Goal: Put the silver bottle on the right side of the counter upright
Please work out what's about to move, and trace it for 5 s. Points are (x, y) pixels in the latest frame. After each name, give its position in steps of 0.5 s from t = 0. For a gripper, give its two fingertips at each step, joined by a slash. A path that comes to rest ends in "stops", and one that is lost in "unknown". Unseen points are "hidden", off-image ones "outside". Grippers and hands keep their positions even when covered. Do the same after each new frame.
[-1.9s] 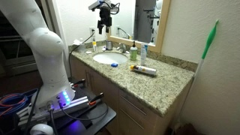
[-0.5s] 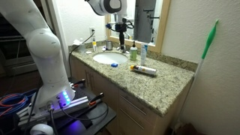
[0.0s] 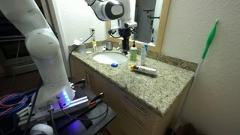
gripper: (127, 54)/(128, 50) (134, 58)/(137, 53) (133, 59)/(137, 54) (133, 58)/(136, 54) (132, 58)/(136, 54) (133, 59)/(137, 54) (130, 62)/(133, 58) (130, 65)/(134, 61) (131, 68)/(135, 64) stops

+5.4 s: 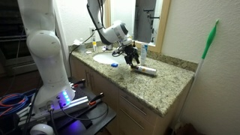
silver bottle with orange cap: (144, 70) (144, 70) (144, 70) (144, 70) (144, 70) (144, 70) (147, 72) (153, 75) (151, 72) (148, 61) (143, 59)
gripper: (133, 67)/(138, 63) (136, 67)/(140, 63) (137, 69)/(140, 65) (137, 70)/(140, 66) (137, 71)/(140, 67) (138, 71)/(140, 69) (140, 71)/(143, 68) (145, 72)/(150, 69) (144, 70)/(148, 66) (142, 56)/(148, 52) (137, 54)/(142, 51)

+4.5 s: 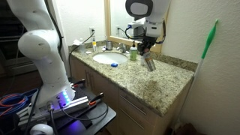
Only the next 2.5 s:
silver bottle with orange cap: (149, 61) (144, 59) (141, 60) (144, 65) (145, 65) (146, 65)
gripper: (142, 56)/(147, 52) (137, 55)/(142, 52) (137, 56)/(142, 55) (140, 60)/(146, 58) (141, 60)/(147, 58) (140, 60)/(150, 57)

